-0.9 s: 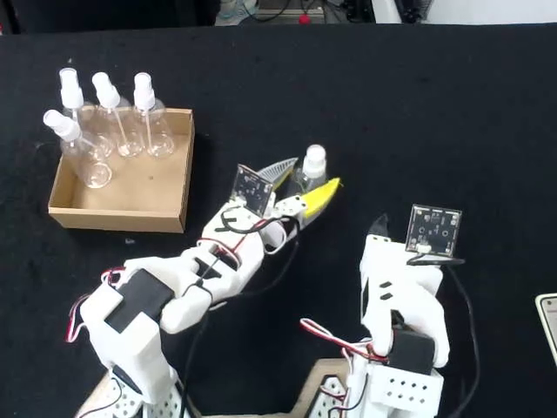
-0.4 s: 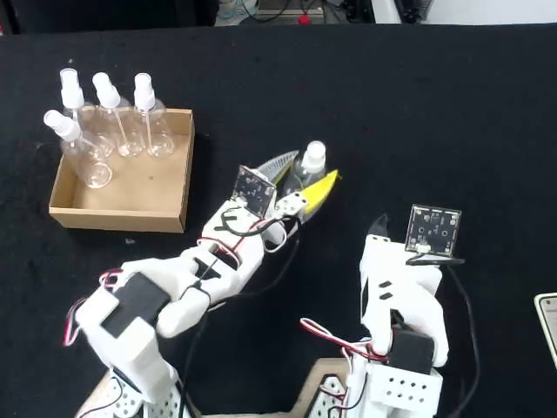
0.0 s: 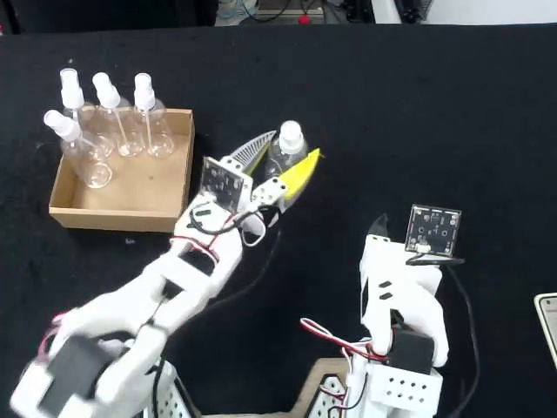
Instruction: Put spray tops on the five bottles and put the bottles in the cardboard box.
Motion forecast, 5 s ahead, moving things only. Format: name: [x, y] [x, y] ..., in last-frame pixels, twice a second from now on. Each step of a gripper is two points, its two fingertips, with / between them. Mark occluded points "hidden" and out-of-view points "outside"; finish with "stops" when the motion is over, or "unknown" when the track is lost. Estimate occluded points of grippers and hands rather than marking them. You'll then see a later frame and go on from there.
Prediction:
clear spray bottle: [285, 159] [198, 125] [183, 139] [167, 154] [155, 166] [154, 166] [154, 166] [154, 168] [157, 178] stops
left gripper: [277, 131]/[319, 149] [183, 105]/[231, 111] [166, 122]/[213, 126] [149, 140]/[194, 140] [135, 154]/[179, 152] [135, 155]/[178, 153] [135, 157]/[177, 153] [135, 160]/[177, 156] [137, 167]/[178, 163] [137, 168]/[184, 163] [137, 166]/[191, 161]

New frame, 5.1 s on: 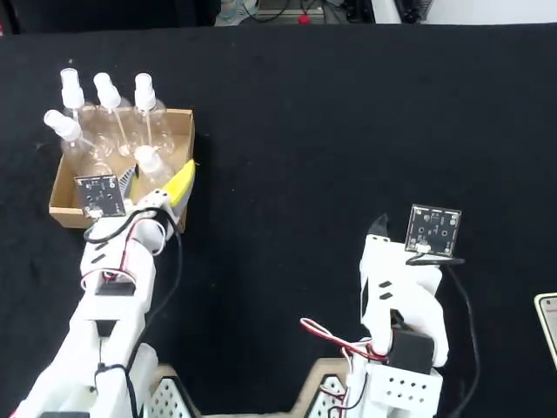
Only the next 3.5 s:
left gripper: [137, 165]/[192, 160] [116, 165]/[176, 159] [112, 224]/[136, 217] [114, 242]/[131, 237] [116, 259]/[127, 257] [119, 259]/[129, 258] [122, 259]/[131, 259] [124, 259]/[133, 259]
right gripper: [385, 214]/[392, 221] [385, 214]/[392, 221] [384, 216]/[392, 219] [386, 240]/[393, 242] [388, 264]/[395, 266] stops

